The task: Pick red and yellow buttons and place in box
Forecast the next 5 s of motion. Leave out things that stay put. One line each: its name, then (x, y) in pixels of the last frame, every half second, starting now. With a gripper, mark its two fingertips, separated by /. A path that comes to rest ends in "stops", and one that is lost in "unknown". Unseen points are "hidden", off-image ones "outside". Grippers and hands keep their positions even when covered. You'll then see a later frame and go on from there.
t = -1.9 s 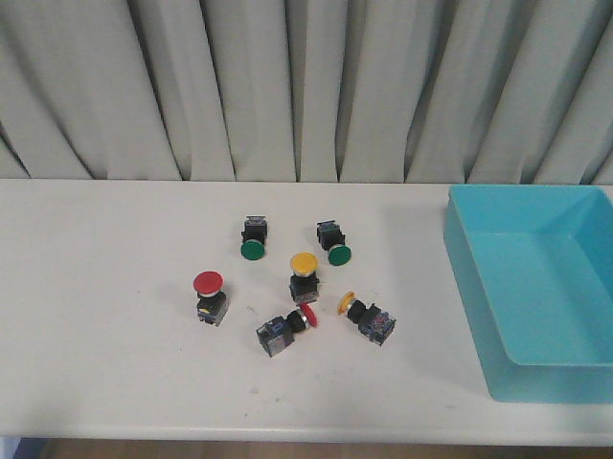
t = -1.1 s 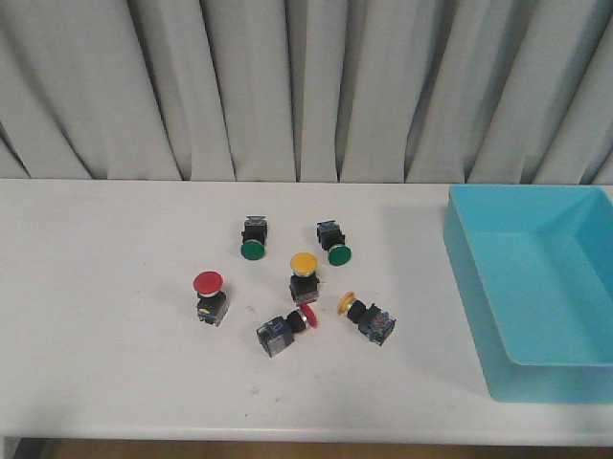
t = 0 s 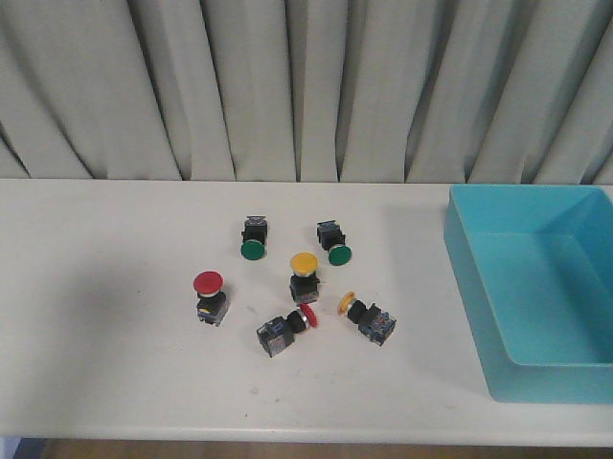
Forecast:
red push button: (211, 297) (211, 297) (211, 297) (211, 297) (211, 297) (211, 297) (211, 297) (211, 273) (267, 213) (320, 214) (337, 234)
robot's left gripper: outside outside (37, 128)/(94, 135) (189, 177)/(230, 191) (199, 251)/(235, 266) (199, 279)/(234, 294) (205, 289)/(225, 298) (203, 263)/(224, 271) (249, 202)/(271, 206) (296, 204)/(316, 209) (336, 245)/(356, 253)
robot's right gripper: outside (593, 106)/outside (554, 130)/outside (559, 150)/outside (560, 161)/outside (560, 161)/outside (560, 162)/outside (501, 187)/(563, 158) (394, 265)/(435, 218) (351, 295)/(388, 242) (345, 302)/(381, 247)

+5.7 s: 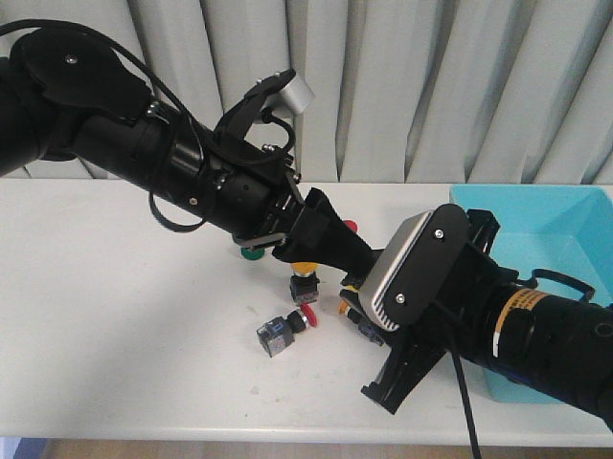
red push button: (362, 262) (405, 216) (473, 144) (563, 183) (514, 249) (490, 284) stops
robot's left gripper: (342, 253)/(361, 261) (339, 250)/(364, 269) (300, 213)/(315, 247) (240, 171)/(255, 196) (237, 171)/(252, 194) (234, 178)/(250, 201) (239, 160)/(259, 180) (251, 154)/(287, 182) (296, 184)/(332, 203) (294, 228)/(328, 245) (292, 251)/(325, 268)
robot's right gripper: (349, 294)/(368, 264) (354, 289)/(373, 260) (449, 180)/(478, 164) (536, 220)/(564, 218) (501, 278)/(525, 279) (477, 292)/(514, 292) (519, 187)/(569, 185) outside (529, 178)/(592, 163) (543, 171)/(608, 160) (542, 173)/(607, 162)

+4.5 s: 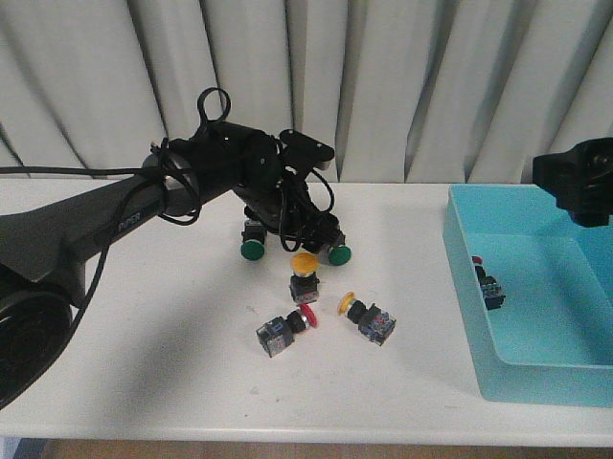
yellow push button: (305, 278) (305, 278) (305, 278) (303, 276) (316, 217) (334, 142) (369, 152) (381, 157) (381, 158) hidden (511, 96)
robot's left gripper: (294, 227)/(328, 245) (292, 251)/(325, 268) (292, 263)/(322, 279) (299, 270)/(317, 279) (310, 213)/(330, 220) (311, 122)/(338, 126) (339, 155)/(367, 156) (360, 149)/(390, 144) (364, 150)/(393, 146) (372, 160)/(415, 171) (359, 172)/(402, 188)
robot's right gripper: (543, 171)/(608, 160) (542, 173)/(607, 162) (542, 173)/(607, 163) (542, 174)/(607, 164) (470, 212)/(524, 178) (380, 242)/(420, 199) (368, 221)/(407, 177) (361, 191)/(397, 153) (366, 185)/(392, 157) (379, 206)/(403, 177) (453, 152)/(487, 130)

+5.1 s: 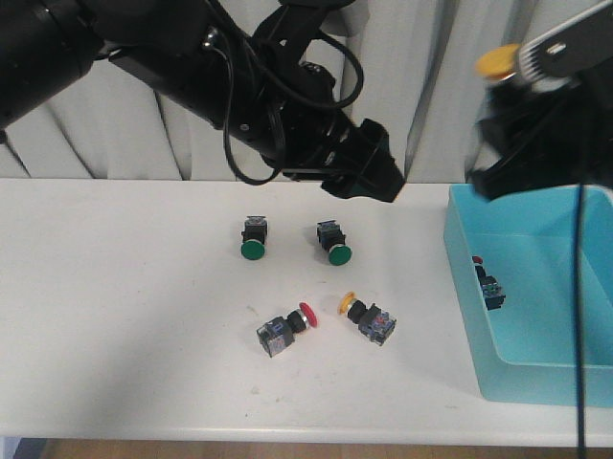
yellow push button: (511, 96) (541, 157) (572, 218) (562, 248) (552, 278) (549, 289) stops
robot's left gripper: (348, 169)/(389, 189) (242, 104)/(251, 111) (186, 77)/(186, 77) (187, 93)/(187, 93) (187, 93)/(187, 93) (191, 89)/(191, 89) (209, 93)/(209, 93) (209, 102)/(209, 102) (192, 97)/(192, 97) outside outside
robot's right gripper: (488, 129)/(525, 111) (593, 155)/outside (556, 244)/(588, 246) (540, 293)/(567, 299) (532, 293)/(568, 298) (595, 104)/outside outside outside stops

